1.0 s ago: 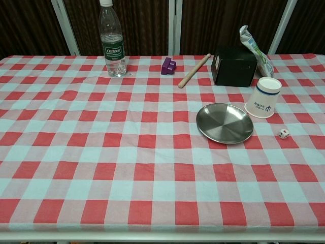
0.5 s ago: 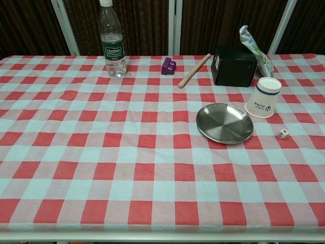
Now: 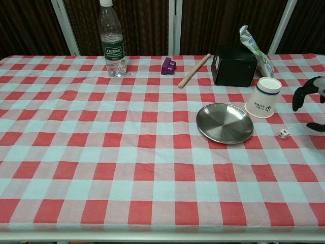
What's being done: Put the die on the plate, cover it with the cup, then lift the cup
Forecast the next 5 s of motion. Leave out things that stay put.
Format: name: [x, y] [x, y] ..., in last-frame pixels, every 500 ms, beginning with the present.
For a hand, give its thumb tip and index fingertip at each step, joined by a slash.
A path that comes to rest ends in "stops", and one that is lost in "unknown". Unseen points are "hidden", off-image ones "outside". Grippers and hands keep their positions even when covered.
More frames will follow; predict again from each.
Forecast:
small white die: [283, 134] [283, 134] [283, 133] [274, 128] [241, 114] [227, 121] [224, 123] stops
white paper cup with blue stripe: [263, 98] [263, 98] [263, 98] [263, 98] [263, 98] [263, 98] [263, 98] [263, 98] [261, 97] [262, 87] [239, 94]
five-fingered robot hand: [307, 125]/[295, 110] [291, 136]/[281, 125] [289, 136]/[281, 128] [279, 131]/[271, 123] [246, 115]/[238, 109] [238, 119]/[227, 109] [261, 99]/[237, 72] [278, 96]/[254, 70] [271, 96]/[253, 76] [272, 85]/[257, 67] [251, 91]/[232, 72]

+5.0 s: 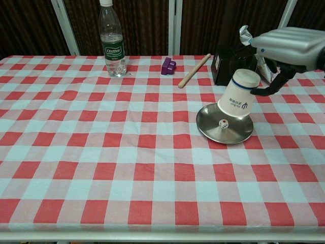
white paper cup with blue stripe: [239, 94] [224, 110] [227, 111] [226, 108] [225, 110] [224, 113] [221, 117] [223, 115] [224, 108] [246, 94] [277, 85]
five-fingered robot hand: [251, 91]/[232, 72] [234, 109]/[216, 93] [237, 110]/[218, 94] [236, 108]/[217, 91] [236, 110]/[216, 94] [235, 113]/[216, 96] [232, 117]/[212, 100] [241, 122]/[207, 85] [241, 113]/[210, 82] [259, 93]/[240, 76] [290, 83]/[275, 65]

